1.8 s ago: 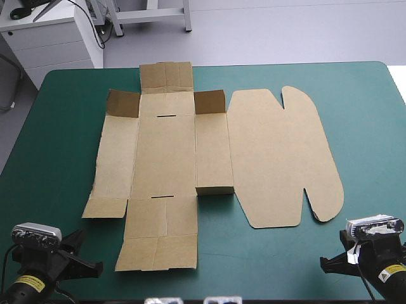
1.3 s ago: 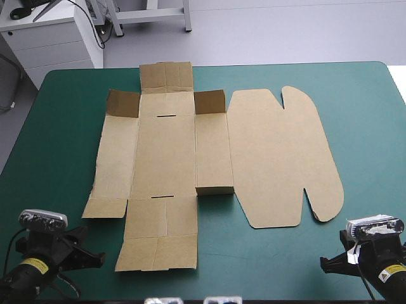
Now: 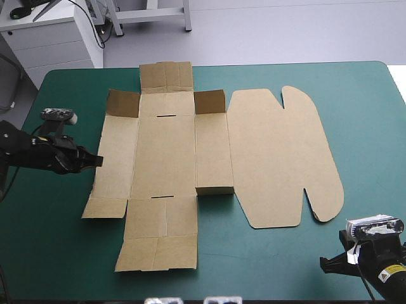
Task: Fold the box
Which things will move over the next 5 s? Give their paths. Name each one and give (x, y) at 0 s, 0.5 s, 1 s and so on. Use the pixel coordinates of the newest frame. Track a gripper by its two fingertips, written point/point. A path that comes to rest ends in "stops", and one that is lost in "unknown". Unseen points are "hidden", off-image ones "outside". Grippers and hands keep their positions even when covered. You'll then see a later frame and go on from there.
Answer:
left gripper: (96, 158)/(102, 162) (79, 153)/(78, 159) (83, 157)/(84, 164) (93, 165)/(90, 173) (103, 173)/(96, 182) (106, 178)/(100, 185) (106, 179)/(102, 183) (106, 178)/(104, 181) (103, 173)/(101, 176) (108, 170)/(98, 180) (92, 165)/(84, 172)

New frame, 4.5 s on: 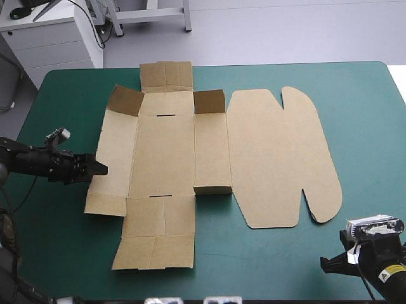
brown cardboard box: (211, 162) (210, 162) (210, 163) (210, 163) (210, 163) (210, 163) (211, 162) (215, 161) (226, 155) (232, 144) (243, 156)
left gripper: (108, 170)/(98, 181) (92, 165)/(84, 172) (75, 161)/(70, 165) (73, 166)/(65, 172) (96, 166)/(77, 175) (114, 173)/(101, 185) (123, 173)/(111, 184) (126, 175)/(123, 178) (138, 162)/(136, 164) (147, 132)/(145, 132) (161, 118)/(160, 116)

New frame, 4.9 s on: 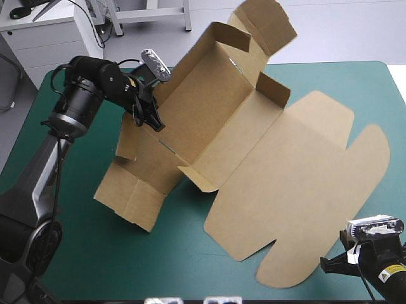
brown cardboard box: (244, 151) (238, 179) (236, 187) (233, 195) (230, 200) (227, 201) (225, 201) (225, 201) (226, 202) (223, 202) (219, 202)
left gripper: (158, 119)/(157, 117) (177, 115)/(177, 112) (180, 119)/(180, 116) (183, 124)/(183, 121) (184, 128)/(184, 125) (182, 131)/(182, 128) (177, 133)/(177, 130) (176, 133)/(176, 130) (180, 134)/(180, 131) (177, 132)/(177, 129) (174, 131)/(174, 128)
right gripper: (322, 262)/(342, 232) (322, 262)/(342, 232) (322, 259)/(342, 229) (323, 257)/(342, 227) (322, 254)/(341, 224) (321, 248)/(339, 217) (321, 203)/(338, 177) (312, 117)/(329, 106) (302, 96)/(315, 94) (296, 103)/(307, 106) (293, 113)/(303, 118)

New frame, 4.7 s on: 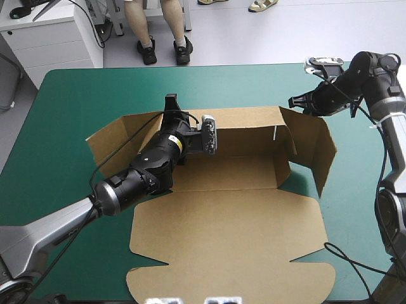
brown cardboard box: (219, 201) (219, 202) (219, 203) (217, 203) (213, 204) (211, 205) (211, 205) (213, 205) (215, 205) (217, 208) (219, 213)
left gripper: (174, 130)/(174, 127) (174, 132)/(174, 129) (174, 135)/(174, 131) (174, 136)/(174, 132) (174, 136)/(174, 132) (174, 136)/(174, 132) (175, 136)/(175, 133) (176, 138)/(176, 135) (178, 142)/(178, 134) (186, 155)/(187, 126) (189, 180)/(191, 143)
right gripper: (294, 107)/(305, 113) (291, 118)/(301, 123) (289, 129)/(297, 133) (284, 144)/(290, 147) (278, 157)/(282, 156) (274, 167)/(277, 165) (269, 174)/(272, 171) (267, 165)/(270, 162) (274, 160)/(279, 156) stops

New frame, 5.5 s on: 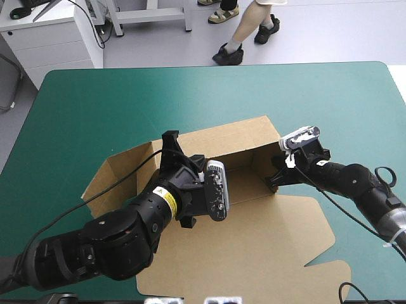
brown cardboard box: (221, 214) (221, 215) (221, 215) (226, 212) (230, 208) (234, 202) (235, 193) (232, 184) (232, 183) (232, 183) (235, 176)
left gripper: (195, 198)/(199, 156) (165, 167)/(147, 131) (96, 148)/(83, 110) (89, 147)/(74, 115) (85, 146)/(67, 118) (85, 145)/(68, 117) (87, 146)/(70, 118) stops
right gripper: (271, 161)/(278, 156) (271, 161)/(278, 156) (272, 161)/(279, 156) (279, 158)/(285, 154) (285, 153)/(291, 150) (285, 141)/(291, 139) (281, 128)/(287, 127) (274, 129)/(286, 127) (272, 124)/(293, 121) (272, 136)/(290, 133) (280, 133)/(294, 130)

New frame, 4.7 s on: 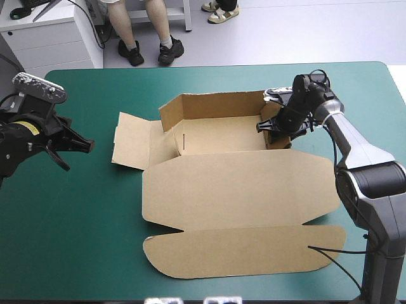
brown cardboard box: (232, 182) (237, 173) (242, 164) (248, 155) (258, 152) (267, 154) (259, 150) (248, 144) (240, 145) (232, 162) (240, 163)
left gripper: (88, 146)/(70, 119) (88, 147)/(68, 121) (89, 147)/(66, 124) (88, 148)/(63, 125) (83, 146)/(56, 126) (76, 154)/(49, 139) (86, 161)/(63, 150) (97, 164)/(79, 153) (96, 151)/(81, 138) (89, 151)/(76, 139) (112, 142)/(102, 131)
right gripper: (271, 142)/(288, 139) (284, 129)/(296, 126) (297, 116)/(305, 114) (309, 105)/(314, 103) (320, 101)/(326, 99) (329, 103)/(336, 101) (328, 99)/(334, 97) (325, 94)/(331, 92) (323, 92)/(330, 90) (312, 105)/(319, 103) (312, 106)/(319, 104)

